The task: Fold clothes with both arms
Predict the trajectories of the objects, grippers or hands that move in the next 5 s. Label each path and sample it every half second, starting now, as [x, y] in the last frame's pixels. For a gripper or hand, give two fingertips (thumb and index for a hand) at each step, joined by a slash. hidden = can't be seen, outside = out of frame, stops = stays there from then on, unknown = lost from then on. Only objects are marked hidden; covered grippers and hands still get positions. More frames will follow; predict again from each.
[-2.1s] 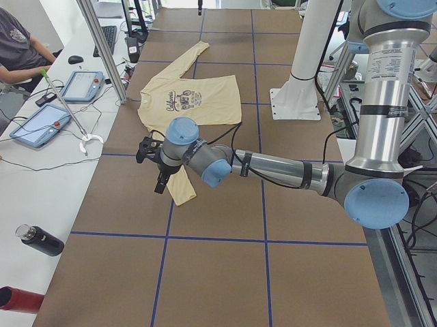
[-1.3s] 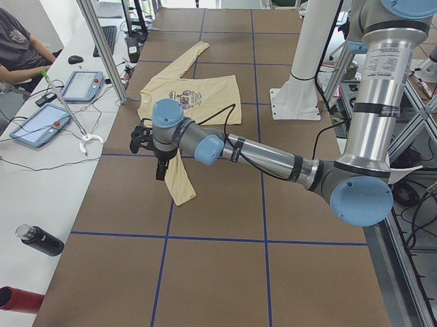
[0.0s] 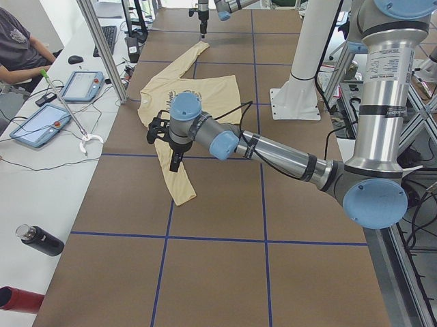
robot's left gripper: [175, 169]/[181, 148] [175, 169]/[182, 149] [176, 169]/[182, 149] [176, 168]/[182, 148] [177, 170]/[183, 150] [177, 169]/[184, 149] [177, 167]/[184, 147] [179, 168]/[185, 148] [180, 170]/[187, 150] [185, 171]/[193, 154] [179, 196]/[188, 179]
robot's right gripper: [203, 40]/[205, 35] [200, 43]/[202, 39] [200, 44]/[201, 40] [200, 44]/[201, 41] [200, 43]/[200, 43] [191, 40]/[191, 40] [178, 60]/[178, 60] [167, 76]/[167, 76] [168, 97]/[169, 96] [164, 99]/[172, 96] [176, 73]/[185, 72]

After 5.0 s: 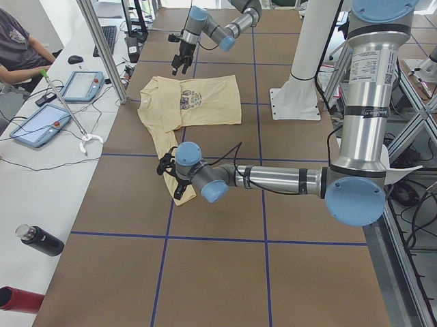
yellow long-sleeve shirt: [184, 112] [184, 112] [184, 112] [184, 112] [184, 112] [184, 112] [184, 111] [184, 109] [186, 107] [188, 104] [188, 104]
robot's left gripper: [180, 195]/[189, 177] [169, 207]/[177, 191] [172, 209]/[177, 200] [173, 209]/[177, 200] [174, 208]/[178, 199] [176, 208]/[180, 200] [179, 202]/[179, 202] [183, 170]/[183, 170] [187, 104]/[187, 104] [189, 68]/[189, 68] [189, 64]/[188, 59]
robot's right gripper: [174, 77]/[182, 76] [195, 49]/[201, 47] [200, 42]/[205, 39] [200, 42]/[205, 39] [200, 42]/[205, 39] [200, 42]/[205, 39] [200, 42]/[205, 39] [201, 42]/[205, 39] [201, 39]/[205, 36] [198, 34]/[201, 29] [197, 33]/[201, 28]

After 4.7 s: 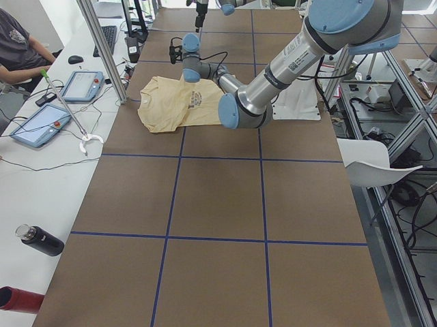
robot's left gripper: [189, 65]/[189, 65] [189, 64]/[188, 56] [191, 68]/[190, 53] [190, 81]/[190, 65] [190, 85]/[192, 68] [190, 87]/[192, 70] [190, 88]/[192, 70] [190, 89]/[192, 71] [191, 91]/[193, 74] [207, 100]/[206, 85] [236, 118]/[234, 106]
robot's right gripper: [198, 33]/[201, 28] [197, 34]/[201, 29] [204, 46]/[210, 43] [220, 60]/[227, 58] [230, 69]/[236, 67] [232, 73]/[239, 71] [233, 76]/[238, 74] [232, 77]/[236, 76] [233, 76]/[233, 76] [235, 71]/[235, 71] [240, 70]/[240, 70]

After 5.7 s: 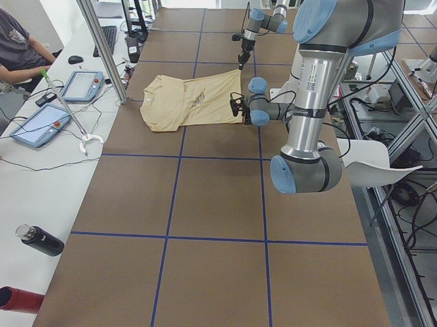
yellow long-sleeve shirt: [191, 101] [191, 101] [191, 101] [192, 101] [196, 99] [201, 97] [203, 97] [200, 98] [192, 102] stops
robot's left gripper: [245, 124]/[243, 116] [245, 125]/[243, 118] [244, 123]/[243, 121] [240, 117]/[240, 117] [245, 103]/[245, 103] [256, 98]/[256, 98] [259, 97]/[259, 97] [232, 95]/[232, 95] [196, 103]/[196, 103] [179, 107]/[179, 107] [165, 118]/[165, 118]
robot's right gripper: [240, 70]/[240, 70] [240, 70]/[240, 70] [240, 70]/[240, 70] [240, 70]/[240, 70] [243, 67]/[243, 67] [251, 64]/[251, 64] [254, 62]/[254, 62] [231, 62]/[231, 62] [199, 63]/[199, 63] [182, 66]/[182, 66] [175, 72]/[175, 72]

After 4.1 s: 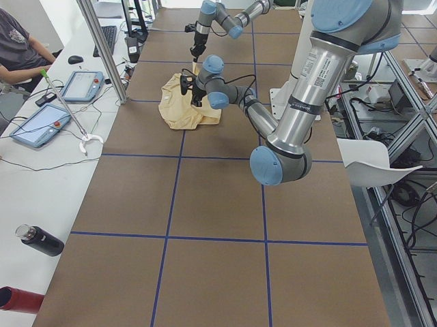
yellow long-sleeve shirt: [190, 102] [190, 102] [189, 101] [188, 101] [188, 101] [188, 101] [188, 101] [188, 101] [197, 99] [209, 95] [216, 95]
robot's left gripper: [192, 104]/[192, 104] [175, 110]/[175, 110] [164, 119]/[164, 119] [156, 122]/[155, 112] [153, 120]/[154, 110] [152, 122]/[153, 111] [152, 123]/[153, 112] [153, 123]/[153, 113] [153, 123]/[154, 112] [160, 115]/[160, 105] [180, 104]/[179, 92]
robot's right gripper: [194, 63]/[194, 63] [180, 67]/[180, 67] [174, 73]/[174, 73] [162, 68]/[167, 65] [178, 64]/[187, 62] [198, 72]/[207, 71] [203, 75]/[211, 74] [205, 77]/[211, 76] [211, 74]/[211, 74] [234, 73]/[234, 73] [256, 75]/[258, 75]

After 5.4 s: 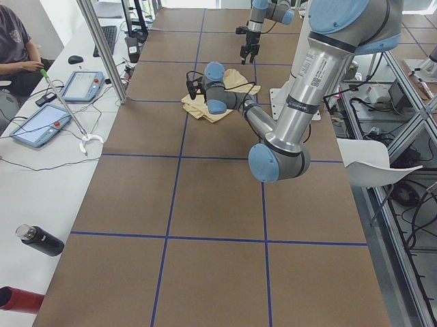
yellow long-sleeve shirt: [218, 95] [218, 95] [218, 95] [218, 95] [218, 96] [216, 97] [215, 97] [210, 100] [205, 103] stops
person's hand: [40, 63]/[44, 67] [41, 57]/[45, 60] [43, 53]/[48, 56] [49, 54]/[54, 56] [51, 56]/[55, 58] [50, 57]/[53, 60] [48, 59]/[52, 62] [49, 60]/[52, 63] stops
robot's left gripper: [204, 102]/[200, 91] [214, 118]/[211, 109] [219, 122]/[216, 114] [219, 123]/[216, 115] [217, 124]/[215, 117] [214, 122]/[213, 119] [199, 116]/[199, 116] [169, 113]/[169, 112] [161, 114]/[162, 106] stops
robot's right gripper: [245, 66]/[251, 65] [220, 63]/[229, 61] [215, 65]/[224, 62] [214, 66]/[223, 63] [214, 66]/[223, 64] [214, 67]/[223, 64] [214, 68]/[223, 65] [216, 71]/[224, 68] [222, 79]/[230, 76] [232, 88]/[241, 86] [231, 92]/[240, 91]

